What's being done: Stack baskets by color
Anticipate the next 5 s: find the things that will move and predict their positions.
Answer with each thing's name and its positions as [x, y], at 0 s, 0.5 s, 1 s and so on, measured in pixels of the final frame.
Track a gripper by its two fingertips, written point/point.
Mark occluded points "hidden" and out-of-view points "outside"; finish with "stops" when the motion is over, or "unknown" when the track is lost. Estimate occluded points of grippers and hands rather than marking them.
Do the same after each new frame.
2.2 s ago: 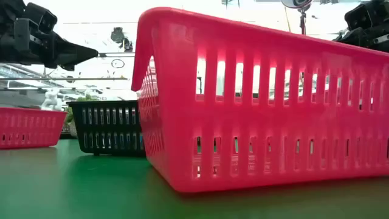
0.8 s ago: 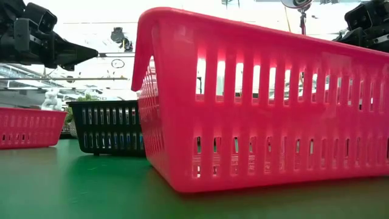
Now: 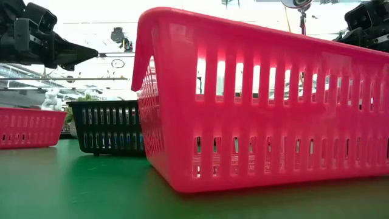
robot's left gripper: [120, 46]/[119, 45] [120, 46]/[119, 45] [120, 46]/[119, 45] [120, 46]/[119, 45] [120, 46]/[119, 45] [120, 46]/[119, 45] [120, 46]/[119, 45] [119, 46]/[119, 45] [115, 13]/[115, 13] outside outside
robot's right gripper: [310, 56]/[310, 56] [310, 56]/[310, 56] [310, 56]/[310, 56] [310, 56]/[310, 56] [309, 45]/[309, 45] [311, 1]/[311, 1] outside outside outside outside outside

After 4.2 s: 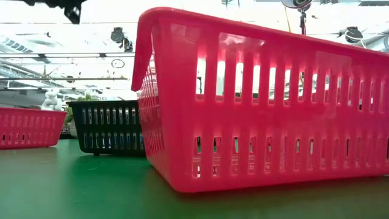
red slotted plastic basket: [21, 128] [21, 128] [21, 128] [21, 128] [21, 128] [21, 128] [21, 128] [21, 128] [25, 124] [64, 76] [103, 62]
robot's left gripper: outside outside outside outside [156, 11]/[156, 9] [106, 47]/[106, 44] [73, 76]/[72, 74] [62, 90]/[62, 96] [40, 108]/[37, 110] [69, 66]/[69, 66] [124, 50]/[124, 50]
robot's right gripper: outside outside [270, 7]/[270, 7] [251, 6]/[251, 6] [245, 15]/[245, 15] [239, 3]/[239, 3] [235, 0]/[235, 0] [234, 2]/[234, 2] outside outside outside

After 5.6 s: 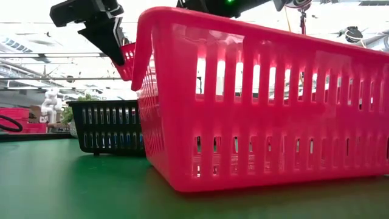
red slotted plastic basket: [146, 60] [146, 58] [146, 57] hidden hidden hidden [243, 6] [248, 8] hidden [267, 82] hidden
robot's left gripper: [145, 55]/[145, 55] [148, 46]/[148, 46] [151, 37]/[151, 37] [163, 26]/[163, 26] outside outside outside outside outside outside outside
robot's right gripper: [166, 34]/[169, 32] [171, 45]/[172, 42] [172, 47]/[173, 46] [176, 41]/[176, 41] [200, 35]/[200, 34] [233, 10]/[233, 10] outside outside [276, 18]/[275, 18] [282, 52]/[282, 52] [282, 73]/[282, 73]

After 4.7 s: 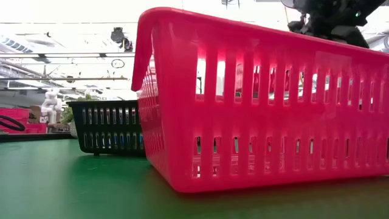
robot's left gripper: outside outside outside outside outside outside outside [155, 52]/[144, 47] [144, 89]/[133, 88] [139, 89]/[133, 89] [138, 90]/[136, 90]
robot's right gripper: [282, 61]/[282, 61] [283, 79]/[282, 79] [283, 84]/[283, 84] [283, 93]/[283, 93] [284, 95]/[281, 93] [273, 70]/[271, 69] [266, 29]/[263, 33] [269, 24]/[265, 27] stops

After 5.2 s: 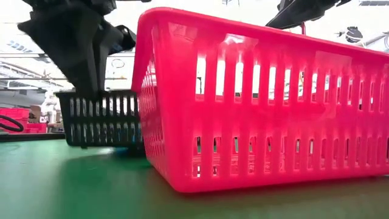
black slotted plastic basket: [112, 119] [119, 73] [140, 40] hidden hidden hidden hidden hidden hidden hidden hidden
robot's left gripper: [130, 80]/[129, 80] [129, 29]/[128, 29] [153, 14]/[153, 14] outside outside [217, 42]/[217, 42] [216, 68]/[216, 68] [211, 73]/[211, 73] [214, 85]/[214, 86] [212, 90]/[212, 92] [213, 85]/[214, 90]
robot's right gripper: [268, 24]/[265, 27] [268, 24]/[265, 27] [268, 24]/[265, 28] [293, 29]/[290, 33] [302, 27]/[298, 32] [301, 26]/[298, 30] [302, 30]/[298, 34] [299, 27]/[296, 31] stops

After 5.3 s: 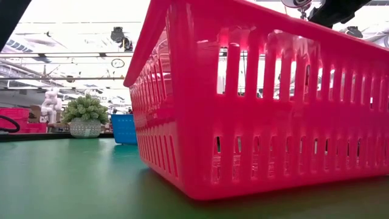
blue slotted plastic basket: hidden hidden hidden hidden hidden hidden hidden hidden [41, 43] [113, 5] [134, 4]
robot's left gripper: [215, 86]/[215, 88] [222, 91]/[222, 91] [192, 39]/[192, 39] outside outside outside outside outside [24, 9]/[23, 9] outside [158, 9]/[158, 9]
robot's right gripper: [299, 27]/[296, 31] [299, 27]/[296, 31] [299, 27]/[296, 31] [293, 15]/[290, 20] [292, 17]/[289, 22] [289, 12]/[286, 17] [289, 10]/[286, 16] outside outside outside outside

